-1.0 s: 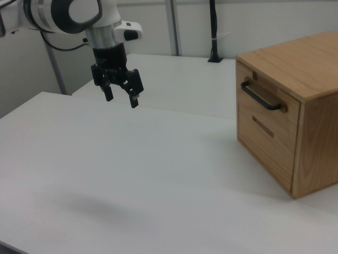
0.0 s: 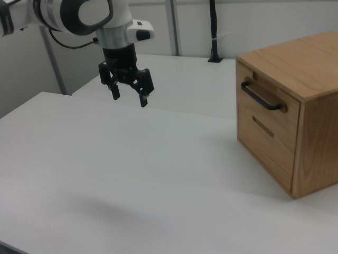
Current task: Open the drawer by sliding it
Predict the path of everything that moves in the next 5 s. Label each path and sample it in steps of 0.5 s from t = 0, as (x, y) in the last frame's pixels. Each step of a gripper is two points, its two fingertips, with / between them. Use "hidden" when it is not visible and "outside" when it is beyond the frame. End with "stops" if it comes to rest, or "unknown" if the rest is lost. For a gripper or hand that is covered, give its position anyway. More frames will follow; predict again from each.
wooden drawer with black handle: (266, 98) (266, 98) (266, 98) (266, 98) (265, 99) (265, 99) (258, 108) (251, 114) (246, 115) (241, 117) (240, 117)
gripper: (143, 105)/(118, 99) (171, 100)/(141, 106) (233, 75)/(209, 95) (254, 87)/(237, 107) (251, 91)/(249, 96) (251, 91)/(248, 96) (235, 98)/(232, 103) (204, 107)/(201, 112) (177, 108)/(176, 110) (155, 112)/(143, 118) (117, 96)/(92, 91)

